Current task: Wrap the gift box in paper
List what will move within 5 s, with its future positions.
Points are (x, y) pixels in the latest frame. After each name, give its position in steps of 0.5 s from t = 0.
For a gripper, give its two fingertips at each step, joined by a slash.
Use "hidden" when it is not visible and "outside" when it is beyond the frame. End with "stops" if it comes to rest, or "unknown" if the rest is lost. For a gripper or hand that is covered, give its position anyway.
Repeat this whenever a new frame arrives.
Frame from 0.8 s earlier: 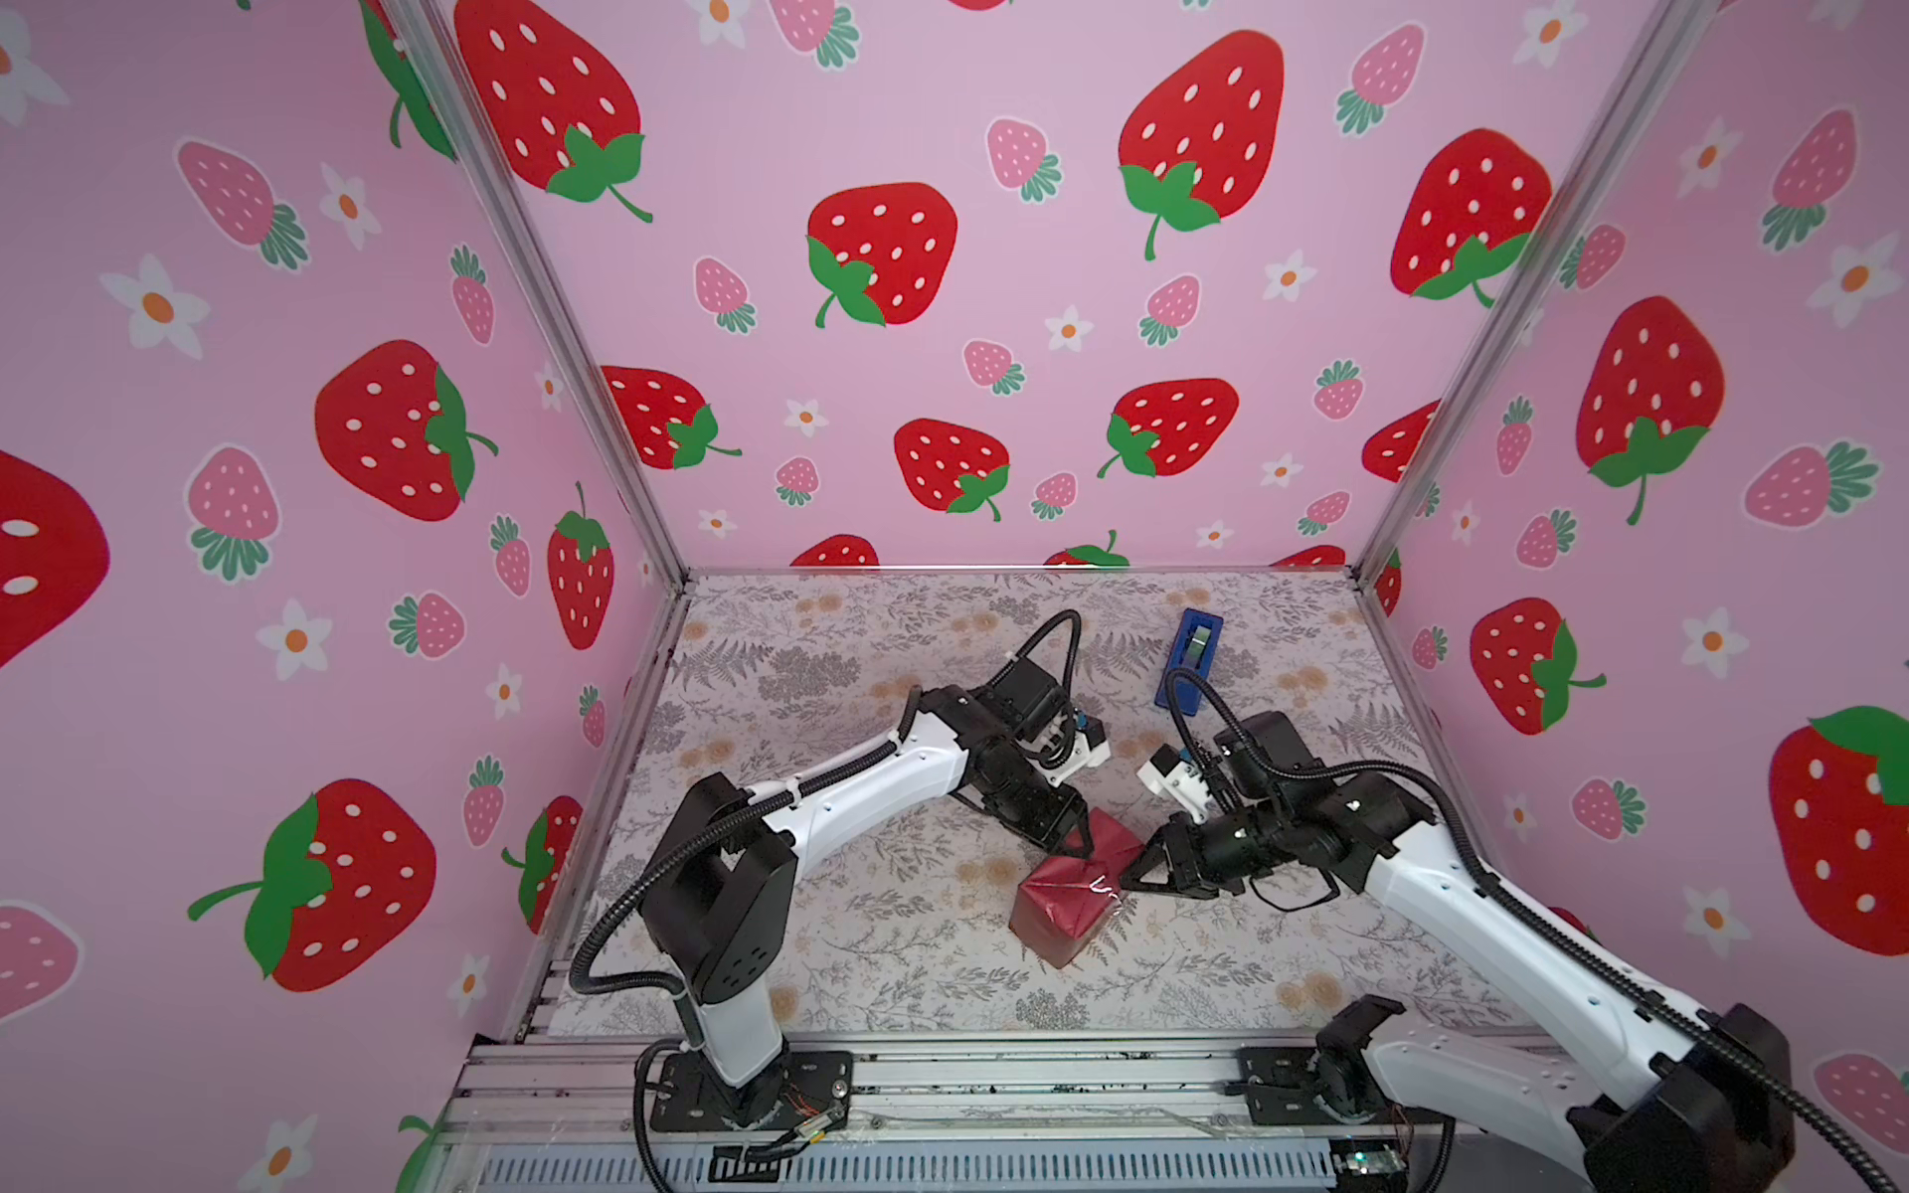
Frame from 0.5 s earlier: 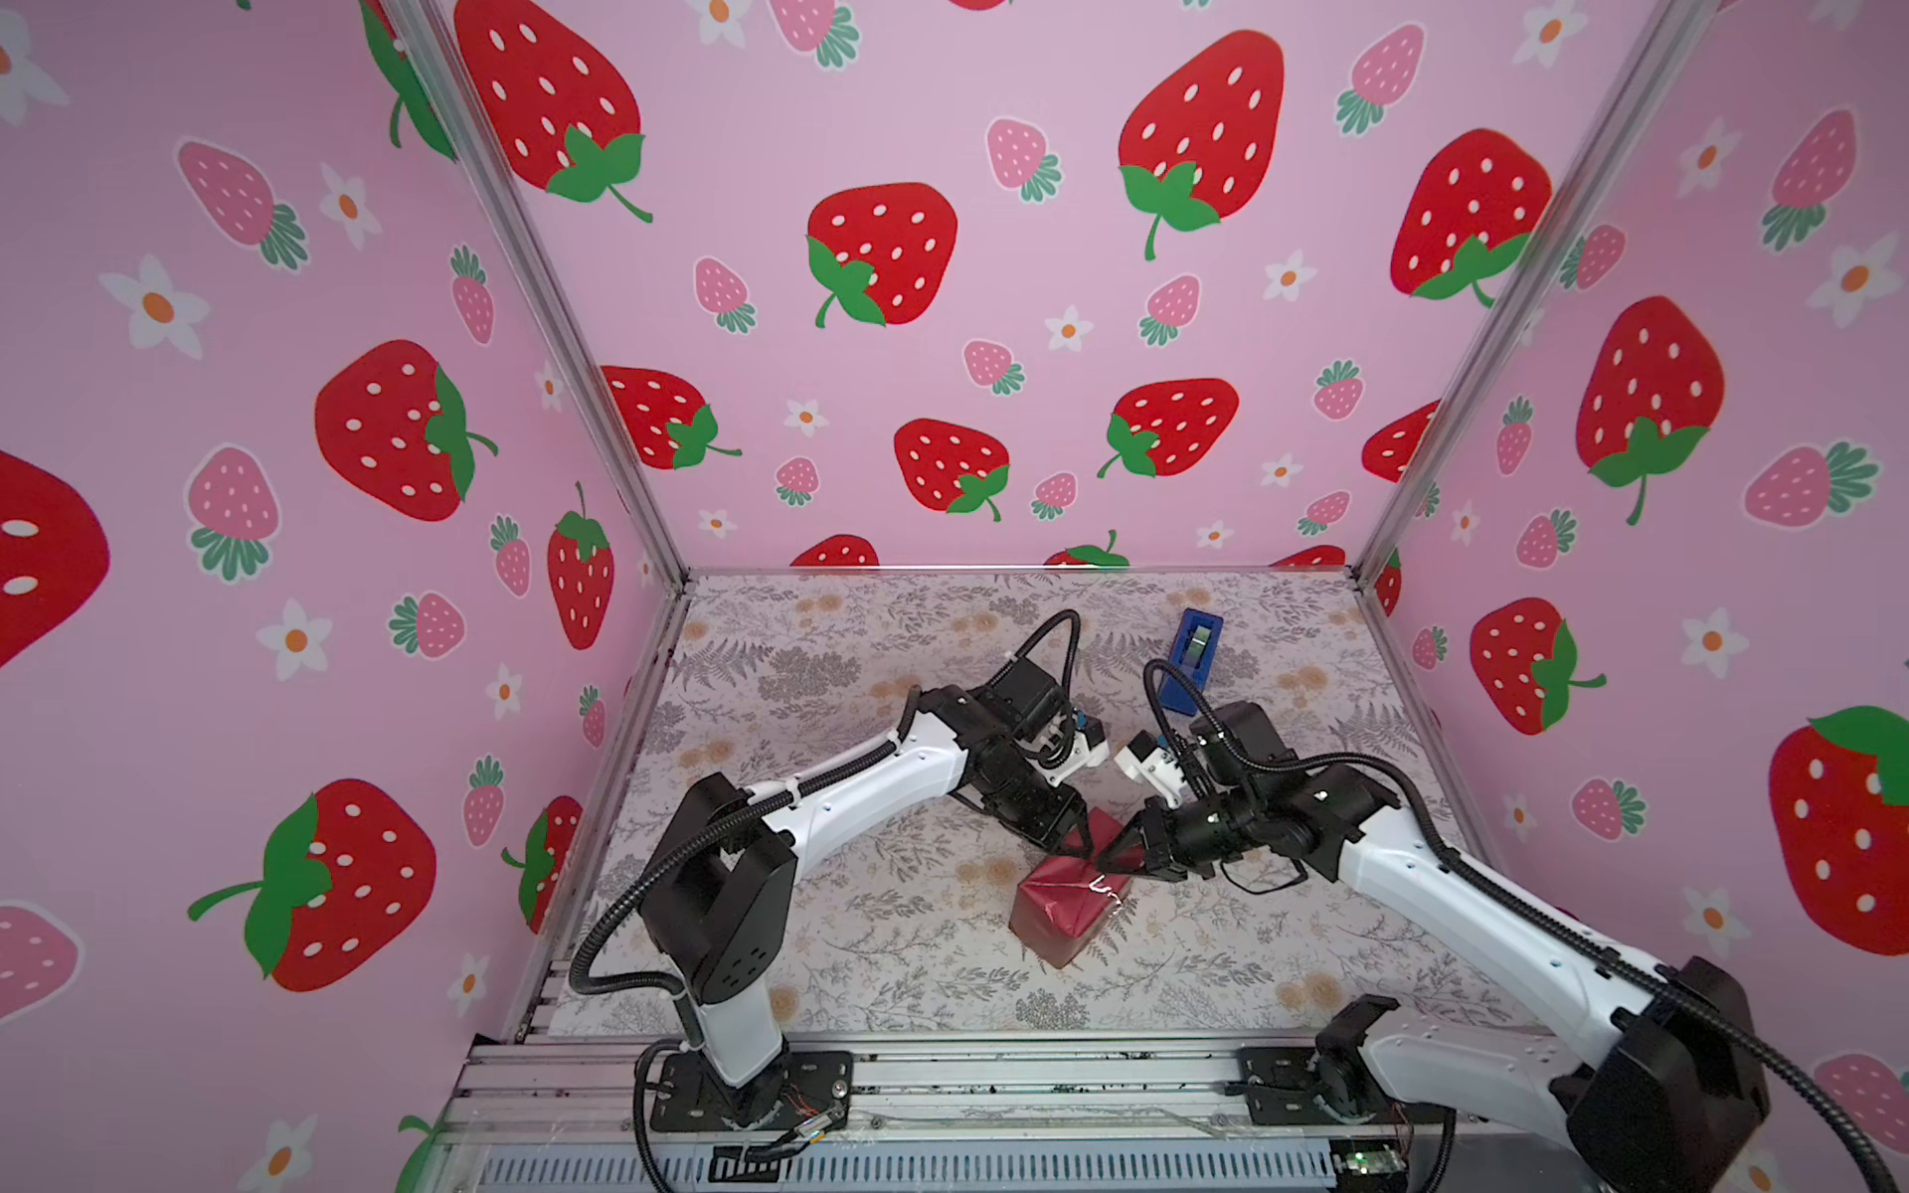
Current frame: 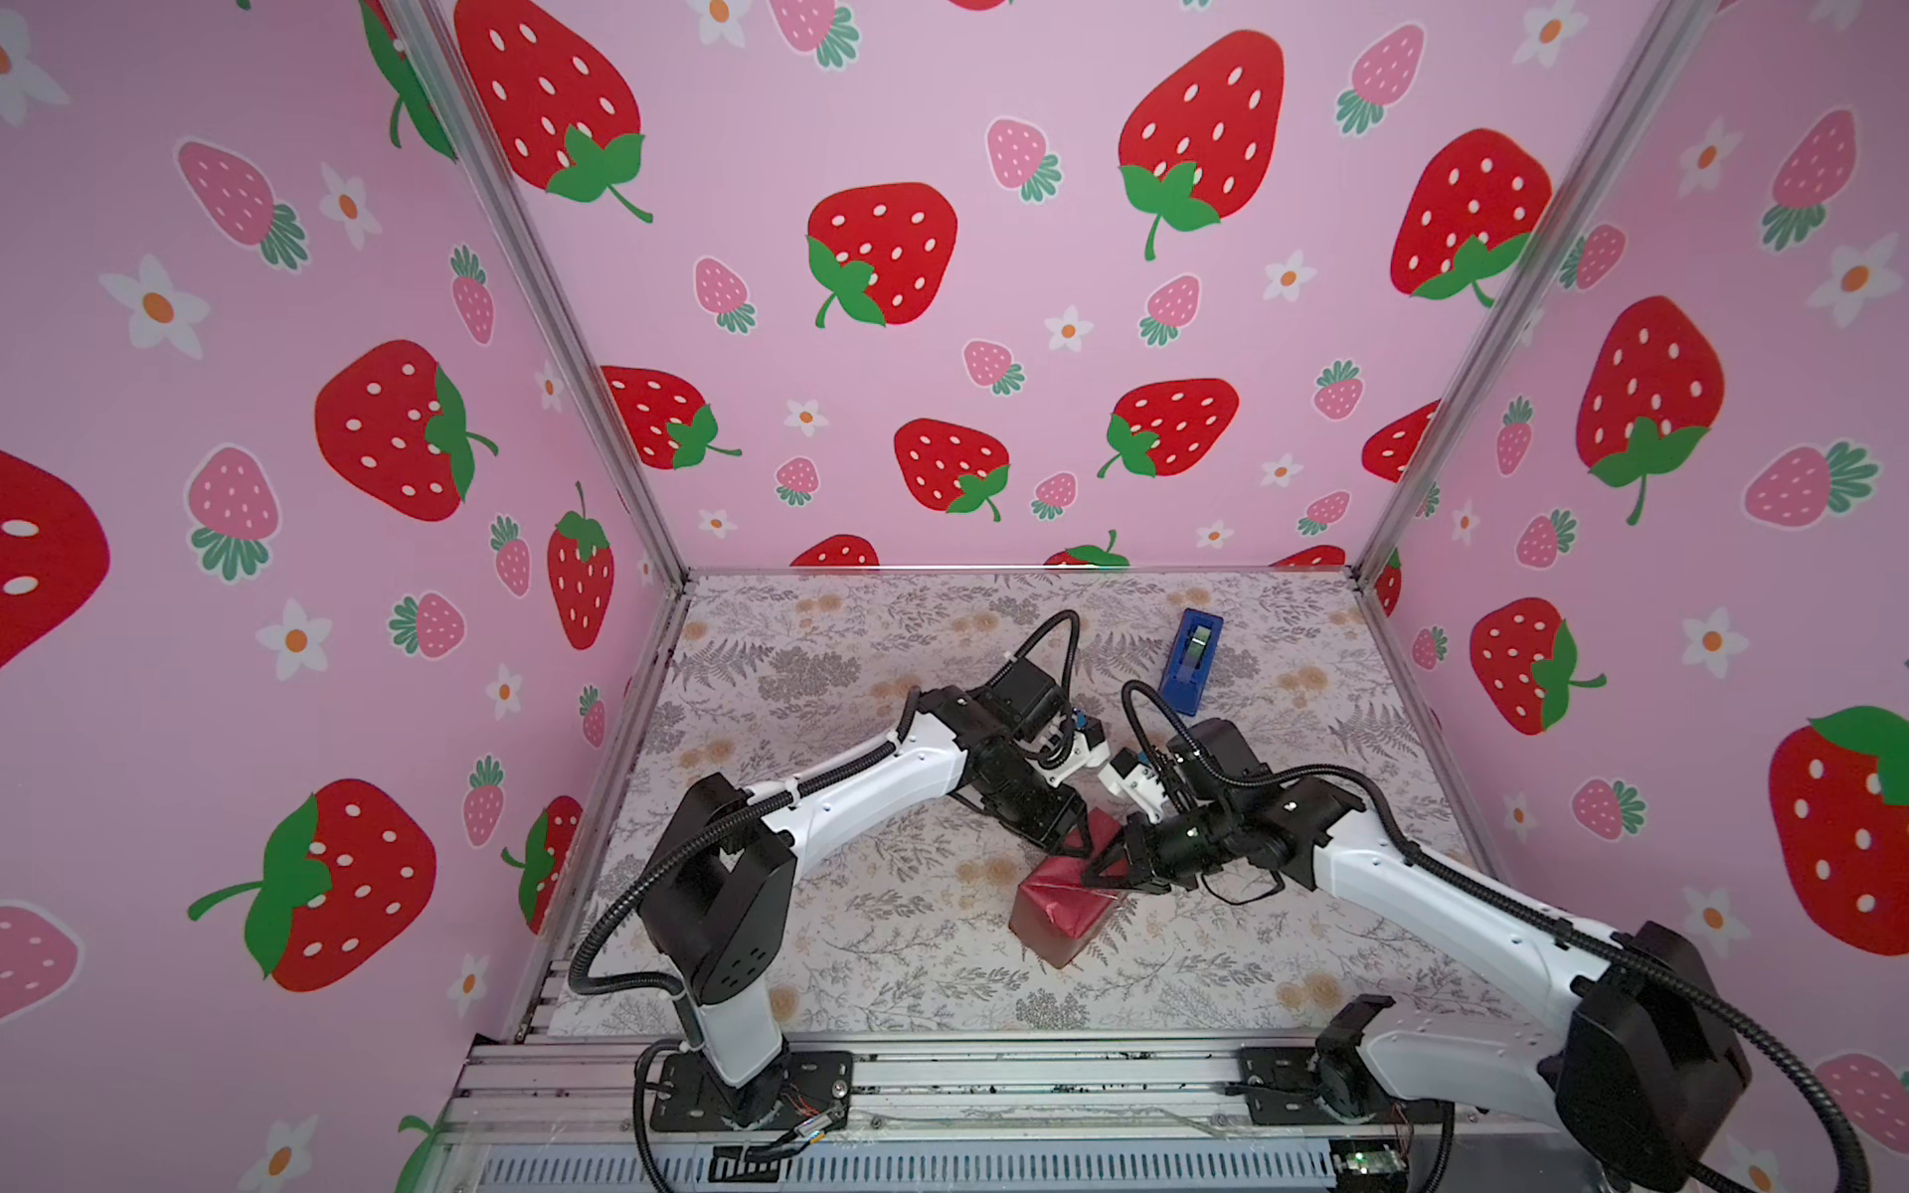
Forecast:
robot's left gripper: (1066, 846)/(1088, 858) (1066, 847)/(1087, 859) (1063, 845)/(1085, 857) (1063, 845)/(1084, 856) (1061, 843)/(1082, 855) (1050, 846)/(1074, 858) (1043, 844)/(1067, 857) (1017, 800)/(1080, 838) (1036, 848)/(1103, 900) (1041, 856)/(1106, 908) (1050, 865)/(1099, 907)
robot's right gripper: (1086, 882)/(1086, 882) (1104, 900)/(1104, 900) (1139, 941)/(1139, 941) (1105, 902)/(1105, 902) (1107, 916)/(1107, 916) (1106, 897)/(1106, 897) (1100, 900)/(1100, 900) (1153, 860)/(1153, 860) (1196, 848)/(1196, 848) stops

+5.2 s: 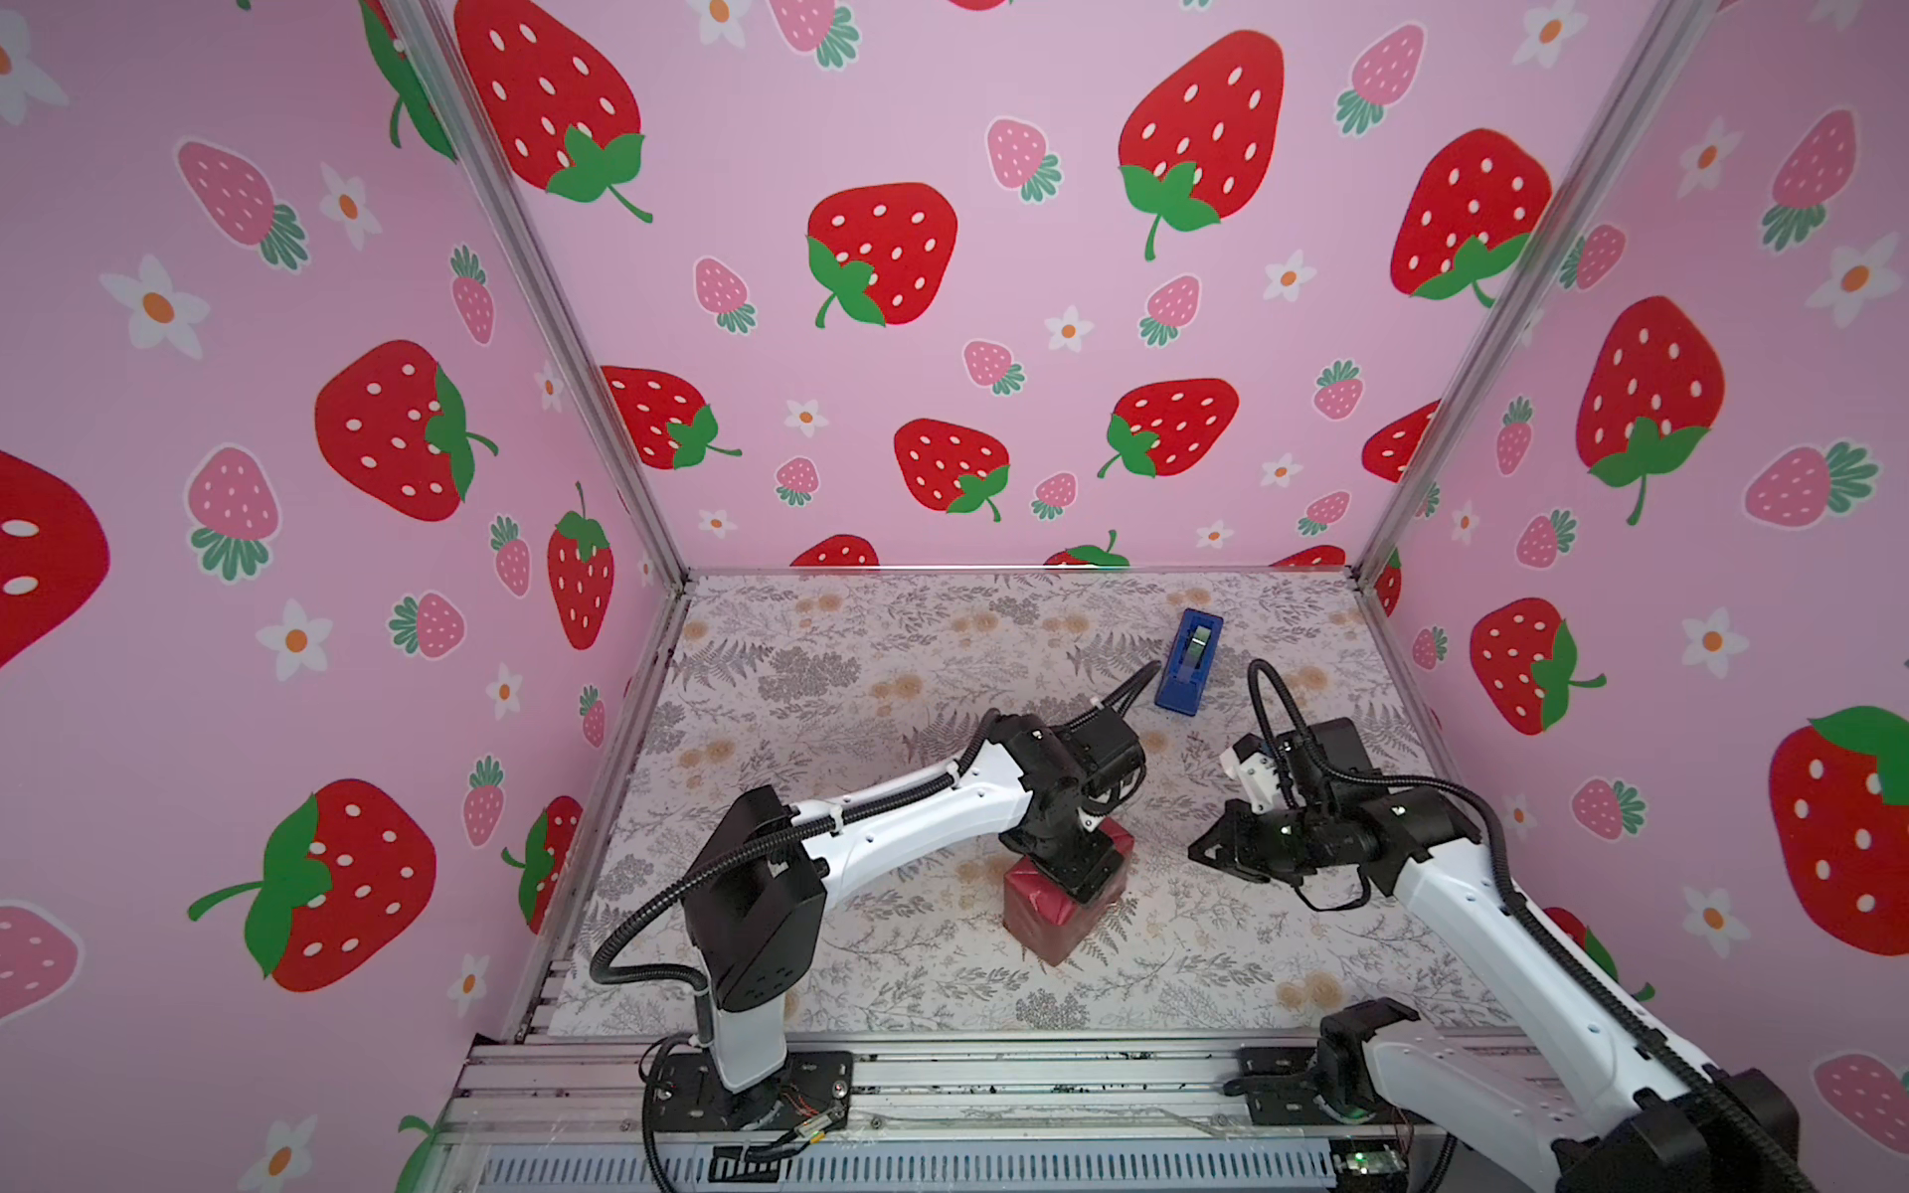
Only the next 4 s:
red paper-wrapped gift box: (1068, 886) (1055, 790) (1055, 750) (1050, 754) (1029, 761) stops
robot's left gripper: (1047, 855)/(1097, 893) (1007, 776)/(1050, 765) (1023, 759)/(1051, 731) (997, 770)/(1030, 737) (933, 788)/(981, 760) (828, 772)/(892, 755) (758, 743)/(828, 733) (742, 739)/(812, 728) (763, 738)/(831, 732)
robot's right gripper: (1193, 853)/(1193, 853) (1187, 847)/(1187, 847) (1179, 839)/(1179, 839) (1178, 843)/(1178, 843) (1171, 819)/(1227, 837) (1231, 751)/(1302, 769) (1274, 745)/(1349, 761) (1297, 718)/(1371, 737) (1253, 722)/(1325, 724)

